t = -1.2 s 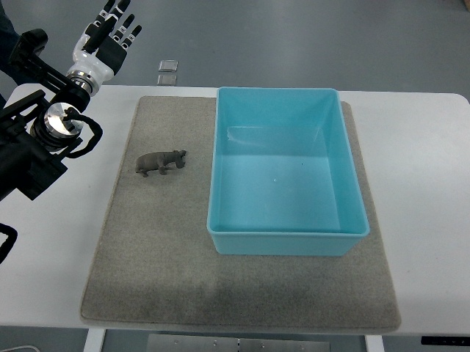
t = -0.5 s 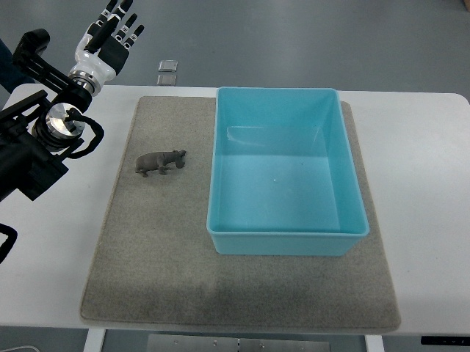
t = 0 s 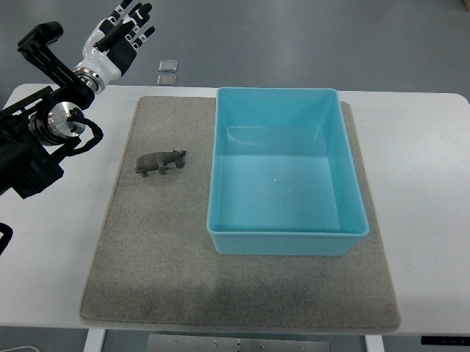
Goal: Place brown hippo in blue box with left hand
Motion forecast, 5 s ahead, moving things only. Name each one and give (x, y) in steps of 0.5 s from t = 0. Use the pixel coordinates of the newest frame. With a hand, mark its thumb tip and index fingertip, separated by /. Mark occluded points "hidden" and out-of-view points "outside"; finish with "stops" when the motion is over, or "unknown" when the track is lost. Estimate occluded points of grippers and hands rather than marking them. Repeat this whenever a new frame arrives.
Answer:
brown toy hippo: (160, 162) (160, 162) (160, 162) (160, 162) (160, 162) (160, 162) (160, 162) (160, 162) (160, 165) (161, 160) (167, 139)
left robot hand: (132, 24)/(129, 0) (161, 26)/(141, 1) (170, 78)/(166, 30) (161, 129)/(179, 77) (154, 164)/(182, 115) (154, 175)/(182, 132) (156, 176)/(181, 141) (157, 177)/(180, 150) (157, 178)/(178, 155) (159, 170)/(178, 151) (166, 148)/(184, 130)

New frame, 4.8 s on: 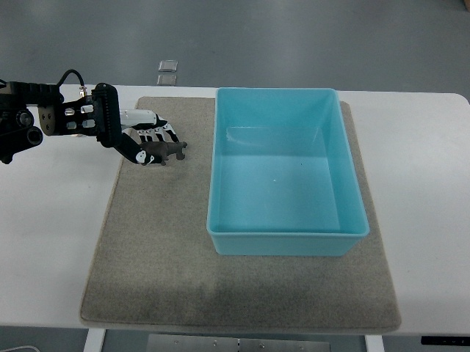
brown toy hippo: (162, 151) (175, 118) (208, 114) (243, 115) (257, 136) (261, 163) (262, 167) stops
left robot hand: (161, 161)/(178, 143) (174, 128)/(192, 109) (206, 125)/(226, 104) (240, 126)/(262, 105) (255, 142)/(275, 124) (258, 154)/(283, 131) (249, 143)/(275, 113) (219, 97)/(235, 44) (173, 49)/(156, 4) outside outside

